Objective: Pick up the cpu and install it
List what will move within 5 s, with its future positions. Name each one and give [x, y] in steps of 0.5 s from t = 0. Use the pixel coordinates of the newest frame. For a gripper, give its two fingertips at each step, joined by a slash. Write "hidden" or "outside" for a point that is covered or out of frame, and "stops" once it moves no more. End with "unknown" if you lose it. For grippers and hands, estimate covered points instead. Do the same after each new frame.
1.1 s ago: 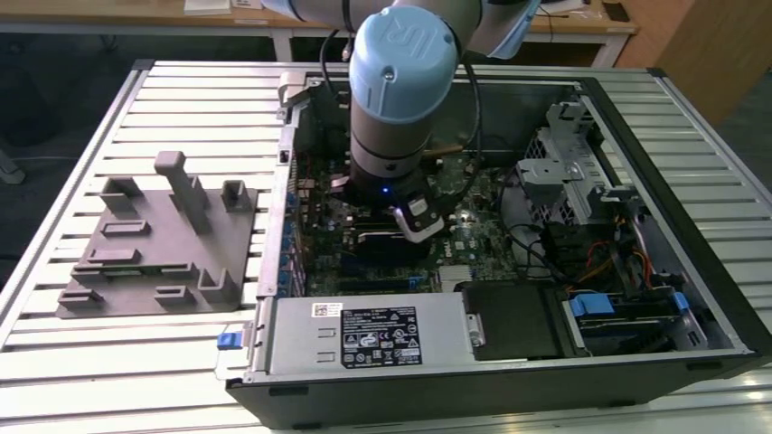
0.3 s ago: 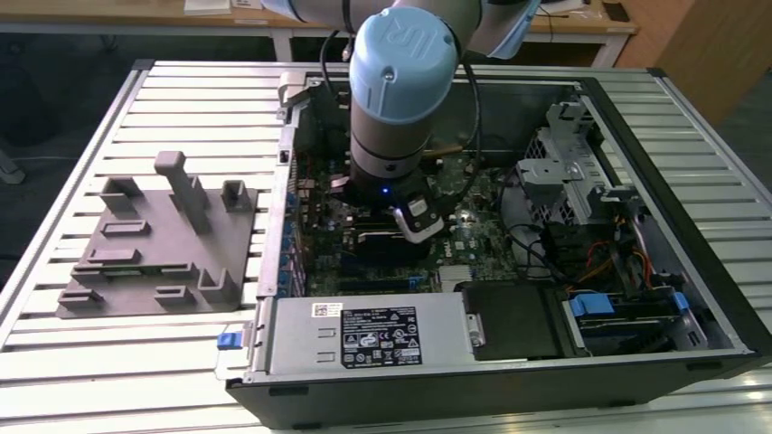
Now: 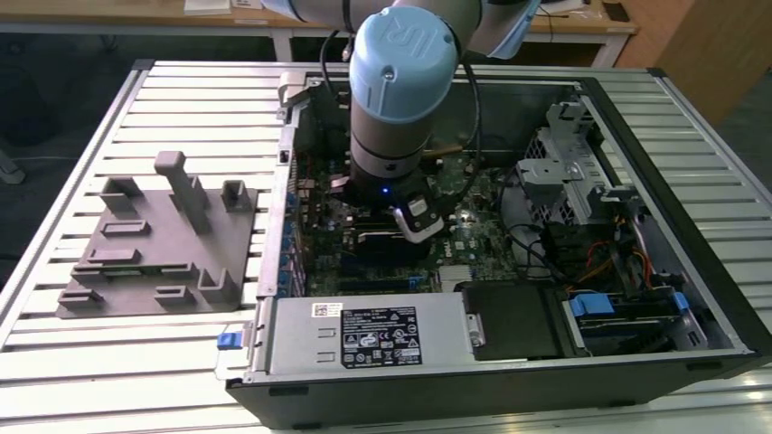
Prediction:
gripper: [377, 222]/[377, 222] [377, 222]/[377, 222] [377, 221]/[377, 221] [377, 217]/[377, 217] [377, 213]/[377, 213] [378, 213]/[378, 213] [380, 213]/[379, 213] [386, 212]/[386, 212] [391, 212]/[391, 212] [395, 213]/[394, 213] [398, 212]/[397, 212]

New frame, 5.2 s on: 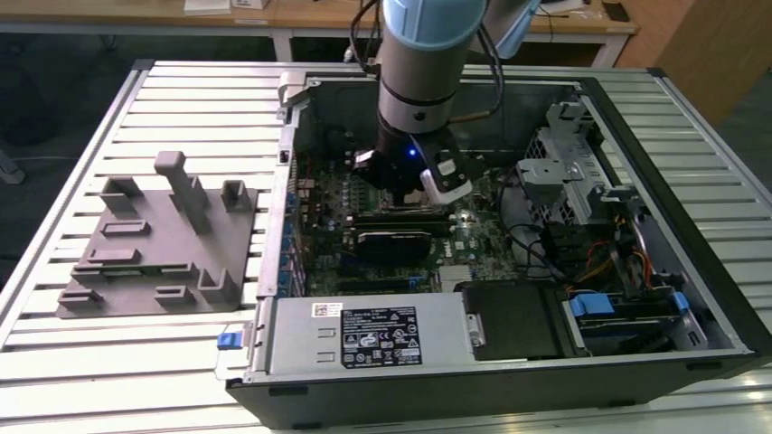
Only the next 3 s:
gripper: [399, 210]/[398, 210] [401, 207]/[401, 207] [404, 203]/[403, 203] [405, 200]/[405, 200] stops

